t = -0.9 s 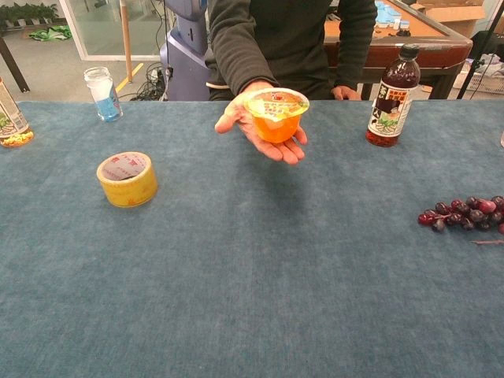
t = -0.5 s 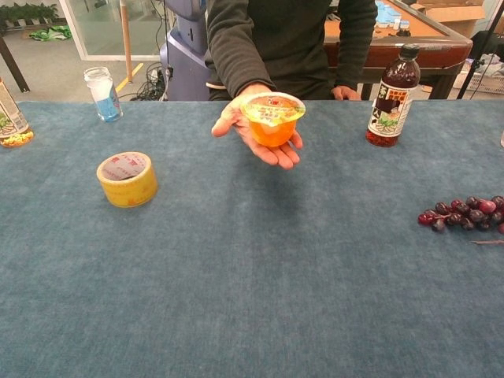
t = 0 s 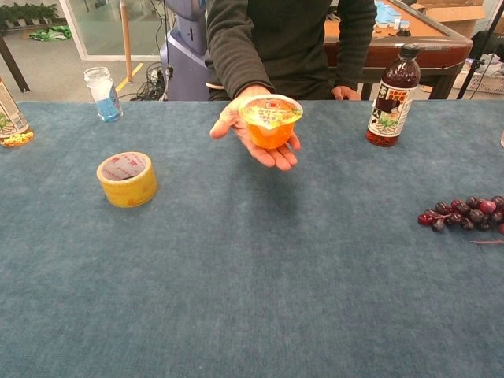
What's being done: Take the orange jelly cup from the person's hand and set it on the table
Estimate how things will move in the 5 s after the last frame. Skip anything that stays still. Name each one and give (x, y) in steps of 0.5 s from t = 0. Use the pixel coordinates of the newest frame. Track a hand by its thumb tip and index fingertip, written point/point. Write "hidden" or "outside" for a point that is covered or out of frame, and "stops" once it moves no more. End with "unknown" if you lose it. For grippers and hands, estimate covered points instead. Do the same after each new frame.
orange jelly cup: (270, 121) (269, 120) (265, 123) (267, 122) (267, 119) (266, 116) (278, 95) (324, 84) (368, 121) (363, 162) (360, 186)
white and black robot hand: outside (454, 140)/(403, 38) (373, 133)/(327, 43) (316, 136)/(274, 54) (284, 144)/(248, 72) (268, 132)/(242, 88) (278, 108)/(253, 68) (325, 98)/(298, 55) (369, 135)/(341, 96) (365, 175)/(339, 134) (373, 190)/(343, 134)
human hand on the left: (212, 135)/(271, 165) (211, 135)/(269, 165) (207, 137)/(265, 166) (208, 136)/(267, 165) (208, 134)/(267, 162) (207, 132)/(266, 160) (203, 123)/(263, 149) (200, 135)/(256, 160) (201, 139)/(255, 162) (205, 140)/(256, 162) (216, 143)/(259, 166)

